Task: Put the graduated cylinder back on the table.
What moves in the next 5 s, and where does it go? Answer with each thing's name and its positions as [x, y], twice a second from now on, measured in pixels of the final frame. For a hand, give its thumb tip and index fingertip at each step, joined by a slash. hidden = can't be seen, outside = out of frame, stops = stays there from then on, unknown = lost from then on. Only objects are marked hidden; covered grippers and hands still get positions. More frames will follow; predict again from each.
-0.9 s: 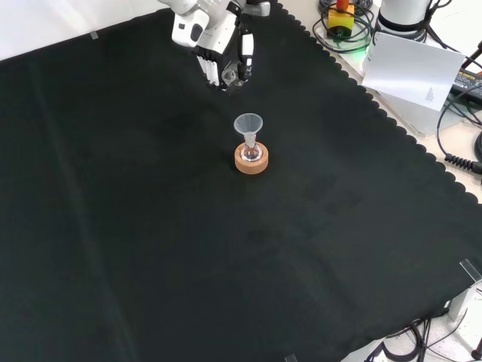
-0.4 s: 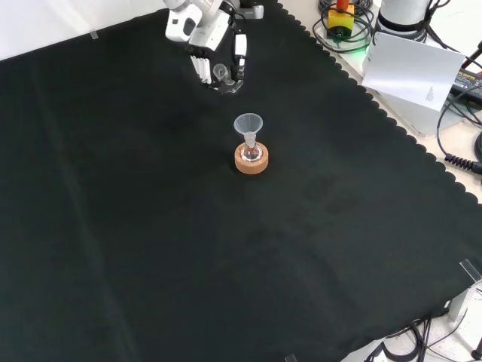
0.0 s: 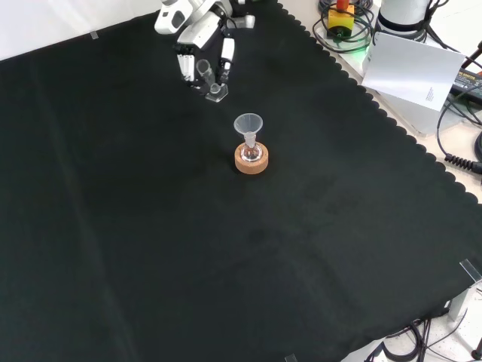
clear glass graduated cylinder: [210, 80] [192, 92] [182, 101] [177, 109] [177, 111] stops
white and black robot hand: [220, 81]/[203, 89] [201, 95]/[185, 100] [189, 106]/[174, 110] [186, 114]/[169, 117] [186, 118]/[169, 120] [185, 120]/[168, 121] [184, 119]/[167, 121] [184, 118]/[164, 120] [184, 115]/[156, 116] [184, 107]/[143, 103] [184, 86]/[136, 78]

